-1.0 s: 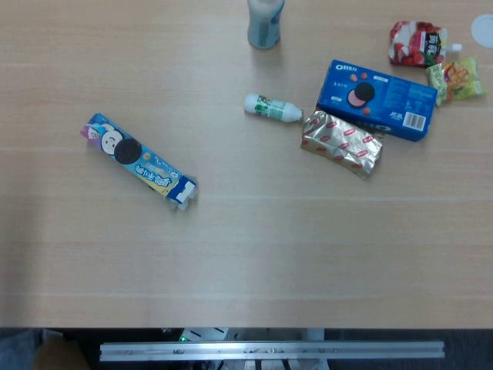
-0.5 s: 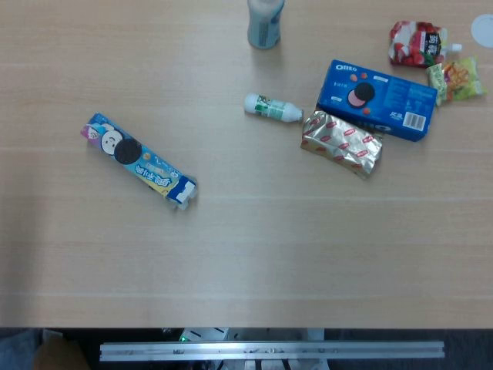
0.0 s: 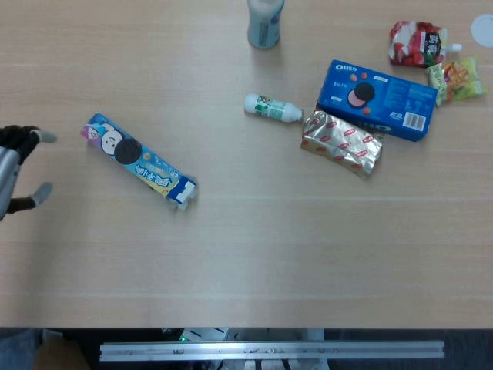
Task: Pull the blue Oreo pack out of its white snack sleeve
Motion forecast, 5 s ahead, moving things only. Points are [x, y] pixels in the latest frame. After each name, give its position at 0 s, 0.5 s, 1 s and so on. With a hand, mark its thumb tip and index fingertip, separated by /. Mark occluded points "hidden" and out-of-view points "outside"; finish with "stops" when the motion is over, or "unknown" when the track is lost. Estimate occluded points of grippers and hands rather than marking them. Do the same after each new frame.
light blue Oreo carton sleeve: [139, 160] [139, 160] [139, 160] [138, 161] [137, 163] [137, 162] [130, 156] [125, 157] [136, 156] [152, 156] [156, 151]
dark blue Oreo pack: hidden hidden hidden hidden hidden hidden hidden hidden [199, 186] [220, 192] [228, 197]
five-fingered robot hand: [49, 186]/[55, 139] [89, 181]/[114, 127] [101, 175]/[140, 133] [100, 168]/[138, 133] [95, 165]/[121, 140] [97, 165]/[119, 141] [90, 159]/[113, 135] [85, 157]/[109, 133] [96, 156]/[120, 133] [112, 156]/[135, 133] [116, 151]/[139, 128]

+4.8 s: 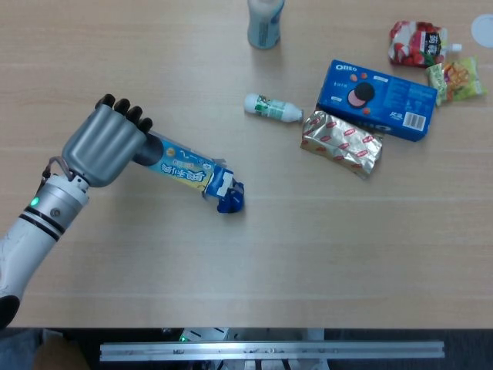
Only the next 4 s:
light blue Oreo carton sleeve: [162, 155] [147, 144] [128, 130] [102, 116] [93, 124] [92, 128] [84, 135] [86, 157] [112, 168]
five-fingered robot hand: [122, 155]/[145, 132] [108, 144]/[131, 122] [90, 132]/[111, 108] [63, 129]/[77, 96] [55, 145]/[65, 105] [53, 156]/[66, 99] [45, 168]/[58, 96] [45, 190]/[57, 118] [68, 200]/[82, 129]

